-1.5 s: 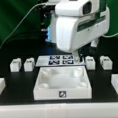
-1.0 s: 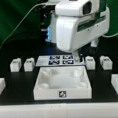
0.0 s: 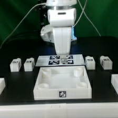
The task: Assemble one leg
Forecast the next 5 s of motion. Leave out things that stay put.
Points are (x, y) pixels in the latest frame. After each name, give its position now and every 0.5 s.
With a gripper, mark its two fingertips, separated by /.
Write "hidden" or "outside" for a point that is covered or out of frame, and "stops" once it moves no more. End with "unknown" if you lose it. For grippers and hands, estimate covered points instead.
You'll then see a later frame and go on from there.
white square tabletop: (63, 83) (63, 83) (63, 83) (66, 84) (72, 86) (78, 87) (84, 89) (89, 90) stops
robot gripper: (64, 63)/(63, 53) (63, 68)/(62, 58) (62, 73)/(62, 63) (65, 76)/(65, 67) (71, 76)/(70, 70) (76, 77)/(75, 73) (81, 78)/(81, 75) (87, 79)/(86, 76) (86, 85)/(83, 73) (86, 86)/(83, 73) (88, 78)/(85, 66)

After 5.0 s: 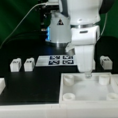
white table leg: (106, 63) (106, 63) (106, 63) (106, 63) (106, 63) (106, 63) (107, 63) (108, 63) (108, 63) (108, 58) (109, 46)
robot gripper: (88, 78)/(85, 66) (92, 73)/(96, 65) (96, 68)/(107, 63) (100, 64)/(117, 62) (102, 61)/(117, 60) (100, 63)/(116, 62) (101, 64)/(115, 63) (103, 64)/(112, 63) (104, 64)/(112, 63) (104, 59)/(112, 58) (104, 46)/(113, 45)

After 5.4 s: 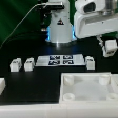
white table leg: (110, 48) (112, 45) (113, 50) (114, 63) (115, 76) (115, 80) (115, 82) (113, 82) stops
robot gripper: (104, 46)/(114, 45) (104, 41)/(117, 40) (104, 45)/(117, 43) (105, 58)/(117, 56) (107, 70)/(117, 67) (106, 74)/(117, 71) (106, 76)/(117, 74) (104, 78)/(117, 74) (100, 78)/(117, 74) (98, 79)/(117, 73) (99, 77)/(117, 72)

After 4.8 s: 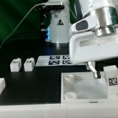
white table leg: (112, 82) (112, 82) (112, 82) (113, 82) (114, 81) (113, 82) (113, 83) (114, 83) (114, 83) (115, 83) (115, 83)
robot gripper: (98, 78)/(117, 73) (100, 75)/(117, 70) (102, 77)/(117, 72) (104, 83)/(117, 78) (107, 82)/(117, 80) (106, 82)/(117, 84) (107, 80)/(117, 87) (108, 77)/(117, 87) (104, 76)/(117, 84) (102, 79)/(117, 81) (107, 82)/(117, 82)

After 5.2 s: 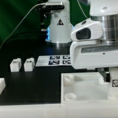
white table leg: (116, 83) (114, 84) (115, 84) (115, 84) (115, 84) (116, 85) (115, 85) (114, 85) stops
robot gripper: (108, 82)/(117, 82) (107, 81)/(117, 86) (110, 80)/(117, 89) (105, 79)/(117, 87) (105, 83)/(117, 82) (107, 84)/(117, 82) (108, 82)/(117, 84) (109, 81)/(117, 89) (107, 79)/(117, 90) (100, 82)/(117, 83) (105, 84)/(117, 83)

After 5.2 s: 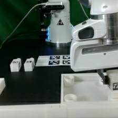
robot gripper: (107, 84)/(117, 83) (105, 82)/(117, 85) (108, 81)/(117, 91) (106, 78)/(117, 90) (108, 80)/(117, 87) (110, 83)/(117, 84) (111, 84)/(117, 82) (108, 82)/(117, 86) (109, 81)/(117, 90) (108, 79)/(117, 92) (105, 81)/(117, 88)

